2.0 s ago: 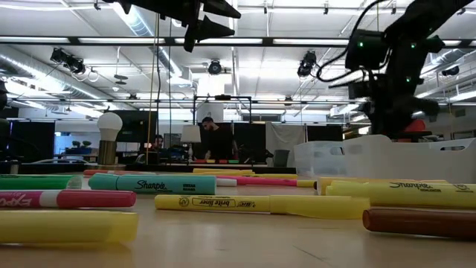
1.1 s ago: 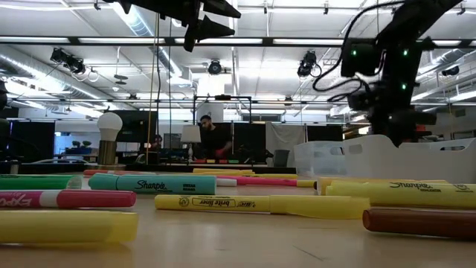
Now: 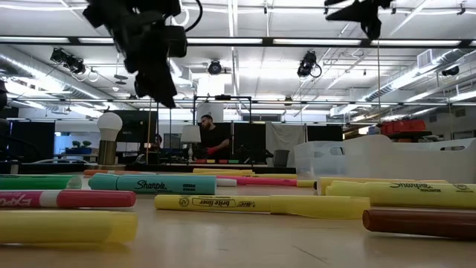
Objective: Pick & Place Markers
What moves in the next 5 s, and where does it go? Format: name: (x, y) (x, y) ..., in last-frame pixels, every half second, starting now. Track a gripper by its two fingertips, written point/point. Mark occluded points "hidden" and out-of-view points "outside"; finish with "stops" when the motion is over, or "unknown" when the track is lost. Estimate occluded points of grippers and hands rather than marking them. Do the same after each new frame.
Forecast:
red dry-erase marker: (180, 181) (180, 181) (184, 180) (191, 145) (217, 93) (249, 55) (254, 57) (283, 74) (323, 112) (325, 146) (320, 164)
robot's left gripper: (173, 108)/(174, 96) (152, 157)/(140, 151) (151, 189)/(145, 190) (144, 170)/(142, 168) (208, 54)/(209, 51) (237, 56)/(238, 52) (239, 57)/(240, 53) (237, 73)/(243, 62) (234, 83)/(243, 71) stops
robot's right gripper: (325, 4)/(326, 17) (324, 7)/(325, 17) (324, 10)/(325, 20) (323, 12)/(325, 21) (308, 35)/(306, 49) (271, 49)/(266, 57) (268, 71)/(265, 73) (295, 86)/(295, 87) (320, 123)/(322, 125) (317, 154)/(319, 155) (311, 152)/(318, 155)

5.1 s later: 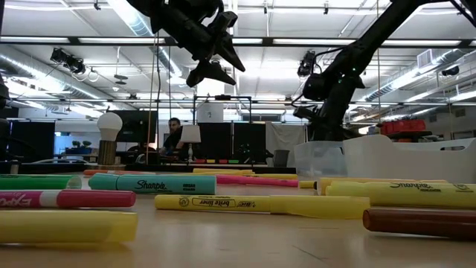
yellow highlighter: (347, 184) (347, 184) (347, 184) (347, 184) (347, 184) (347, 184) (349, 157) (352, 124) (354, 98) hidden hidden
pink highlighter: (254, 180) (254, 180) (254, 180) (254, 180) (254, 180) (254, 180) (249, 180) (243, 180) (238, 180) stops
robot's left gripper: (235, 82)/(243, 70) (238, 80)/(246, 66) (225, 85)/(233, 70) (218, 79)/(224, 63) (181, 60)/(184, 40) (170, 55)/(171, 35) (173, 55)/(174, 37) (197, 43)/(198, 27) (201, 47)/(205, 33) (200, 55)/(206, 43) (199, 52)/(206, 41)
robot's right gripper: (309, 152)/(318, 156) (307, 109)/(315, 115) (314, 43)/(315, 52) (337, 80)/(333, 93) (353, 158)/(338, 161) (358, 190)/(350, 188) (357, 167)/(356, 167) (330, 62)/(332, 64) (358, 107)/(360, 108) (367, 151)/(368, 151) (370, 159)/(372, 159)

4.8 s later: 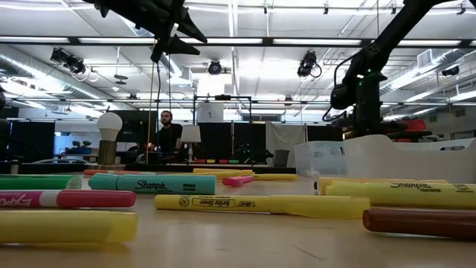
orange highlighter: (383, 188) (383, 188) (383, 188) (383, 188) (383, 188) (383, 188) (383, 188) (384, 187) (386, 185) (376, 122) (381, 52)
robot's left gripper: (200, 52)/(207, 40) (200, 51)/(206, 40) (203, 48)/(209, 36) (205, 45)/(210, 31) (211, 27)/(212, 9) (209, 10)/outside outside outside outside outside (205, 17)/(210, 6)
robot's right gripper: (368, 157)/(370, 157) (370, 161)/(375, 160) (359, 143)/(367, 143) (334, 86)/(339, 89) (356, 52)/(357, 55) (439, 66)/(425, 80) (453, 147)/(421, 158) (401, 164)/(385, 166) (401, 202)/(389, 200) (391, 117)/(386, 122) (368, 57)/(372, 62)

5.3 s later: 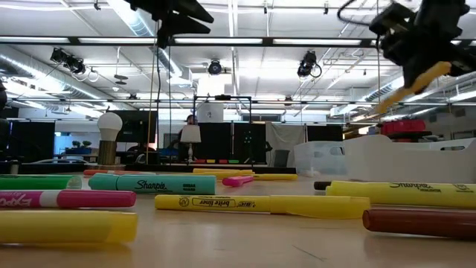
orange highlighter: (413, 88) (422, 121) (400, 143) hidden hidden hidden hidden hidden hidden hidden hidden
grey marker with black cap: (366, 186) (366, 186) (366, 186) (366, 186) (366, 186) (366, 186) (366, 186) (366, 186) (349, 166) (327, 140) (301, 95)
robot's left gripper: (210, 31)/(213, 21) (208, 39)/(211, 30) (205, 46)/(208, 39) (206, 42)/(209, 35) (208, 39)/(210, 31) (208, 35)/(209, 26) (205, 39)/(205, 29) stops
robot's right gripper: (411, 90)/(416, 92) (424, 123)/(427, 124) (406, 152)/(404, 153) (392, 156)/(390, 155) (365, 105)/(371, 106) (341, 22)/(343, 37) (403, 78)/(387, 107) (402, 131)/(382, 146) (373, 182)/(366, 181) (377, 199)/(375, 199) (289, 88)/(290, 90)

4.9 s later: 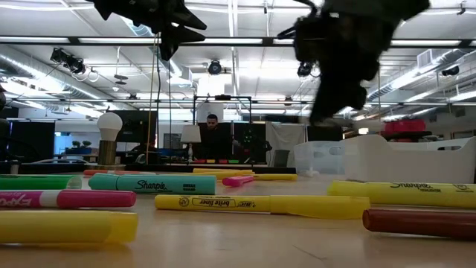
grey marker with black cap: (309, 120) (306, 87) (325, 126) (327, 154) (318, 171) hidden hidden hidden hidden hidden hidden
robot's left gripper: (205, 38)/(206, 28) (206, 37)/(207, 27) (208, 37)/(210, 28) (209, 36)/(211, 28) (209, 36)/(211, 28) (210, 32)/(211, 23) (206, 41)/(208, 32) (185, 72)/(190, 65) (187, 127)/(187, 123) (181, 178)/(178, 179) (181, 181)/(180, 181)
robot's right gripper: (310, 119)/(311, 121) (303, 76)/(304, 77) (321, 131)/(322, 131) (318, 158)/(320, 159) (312, 156)/(322, 159) (301, 94)/(312, 100) (314, 61)/(321, 72) (344, 84)/(350, 98) (345, 80)/(351, 94) (342, 73)/(348, 89) (342, 72)/(348, 89)

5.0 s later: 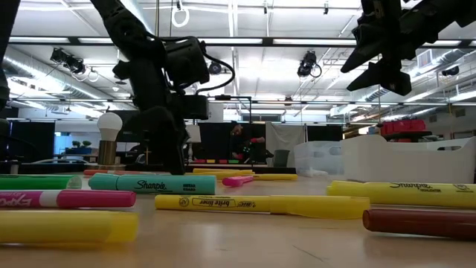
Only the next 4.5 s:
yellow highlighter: (212, 175) (232, 69) (243, 25) (248, 7) (247, 8) (250, 5) (300, 27) (361, 65) (385, 110) hidden
robot's left gripper: (181, 181)/(180, 181) (219, 79)/(220, 77) (246, 16)/(246, 14) (246, 15)/(246, 13) (246, 17)/(246, 12) (245, 22)/(247, 9) (235, 56)/(239, 40) stops
robot's right gripper: (342, 72)/(348, 89) (315, 30)/(317, 49) outside/(269, 21) outside/(247, 10) outside/(247, 2) outside (291, 13)/(291, 16) (365, 69)/(367, 70) (375, 109)/(378, 109) (366, 143)/(368, 143)

